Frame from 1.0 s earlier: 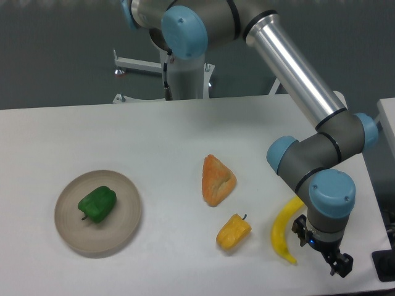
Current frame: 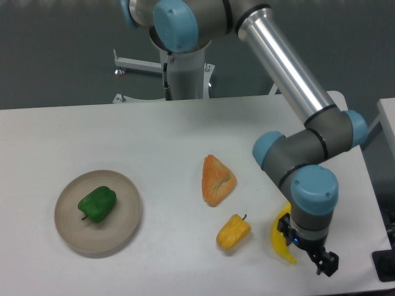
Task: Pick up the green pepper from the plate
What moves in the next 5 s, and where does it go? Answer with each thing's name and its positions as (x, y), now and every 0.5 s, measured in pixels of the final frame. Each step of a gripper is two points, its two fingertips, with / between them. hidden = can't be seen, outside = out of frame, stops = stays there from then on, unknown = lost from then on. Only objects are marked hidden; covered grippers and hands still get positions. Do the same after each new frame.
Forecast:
gripper: (320, 275)/(290, 247) (277, 251)/(247, 226) (187, 228)/(158, 204) (134, 204)/(108, 182) (120, 203)/(94, 182) (117, 207)/(89, 188) (114, 207)/(87, 188) (113, 207)/(86, 188) (111, 210)/(84, 191) (106, 208)/(89, 196) (104, 207)/(90, 197)

